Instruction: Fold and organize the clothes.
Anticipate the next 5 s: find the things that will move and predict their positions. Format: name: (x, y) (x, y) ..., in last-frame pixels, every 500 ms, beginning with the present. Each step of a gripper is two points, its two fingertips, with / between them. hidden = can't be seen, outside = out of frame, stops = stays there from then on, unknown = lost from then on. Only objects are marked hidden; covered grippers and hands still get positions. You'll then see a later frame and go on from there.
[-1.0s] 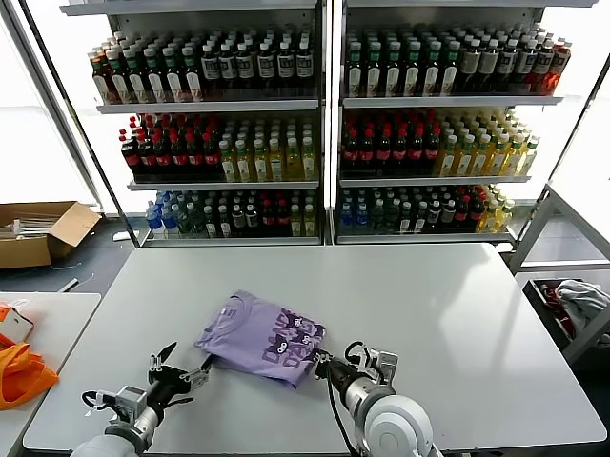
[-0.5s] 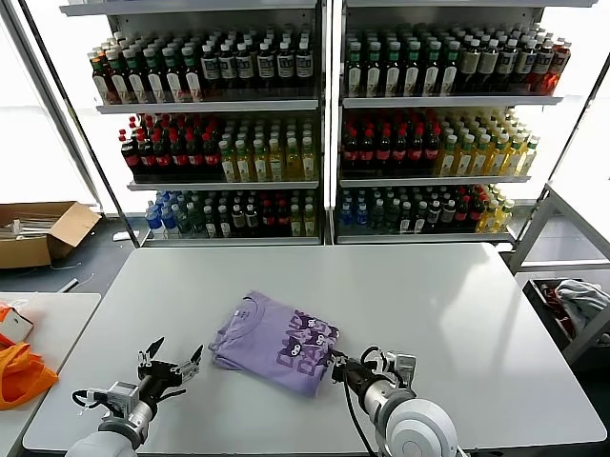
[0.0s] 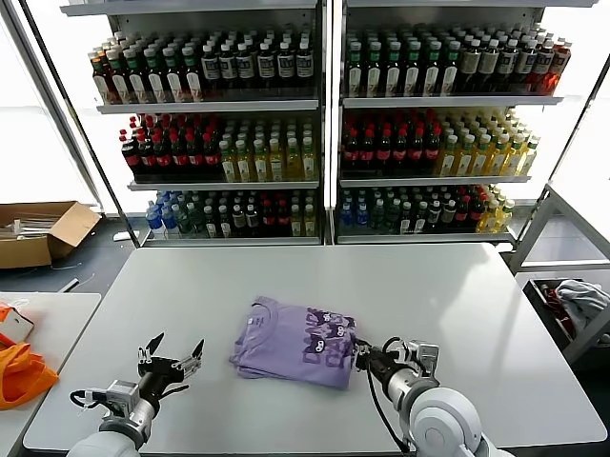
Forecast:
purple printed T-shirt: (295, 343) (329, 339) (336, 338) stops
robot's left gripper: (162, 335)/(200, 341) (177, 329)/(215, 334) (191, 331)/(230, 334) (196, 339)/(235, 342) (196, 341)/(235, 344) (191, 332)/(232, 334) (187, 325)/(229, 324) (180, 326)/(224, 325) (172, 329)/(216, 326) stops
robot's right gripper: (355, 340)/(353, 340) (394, 321)/(391, 321) (397, 297)/(374, 299) (389, 320)/(353, 321) (386, 330)/(352, 330) (402, 307)/(365, 308) (453, 306)/(412, 309) (394, 297)/(358, 309) (350, 292)/(319, 309) (338, 301)/(310, 320) (351, 285)/(319, 302)

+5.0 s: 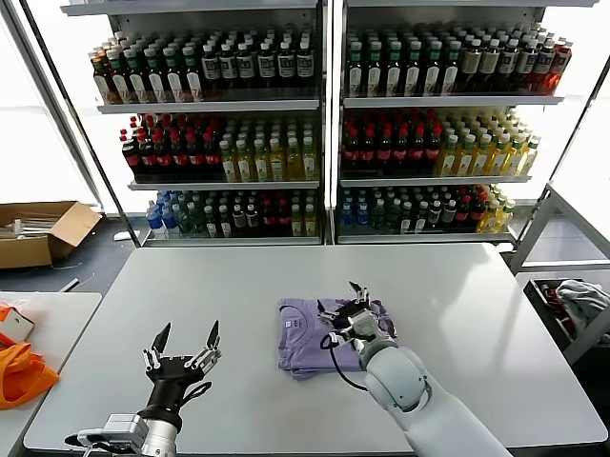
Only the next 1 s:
robot's left gripper: (169, 326)/(214, 323) (170, 315)/(215, 312) (168, 312)/(214, 311)
robot's right gripper: (351, 285)/(319, 302) (433, 291)/(395, 300) (464, 300)/(423, 303)

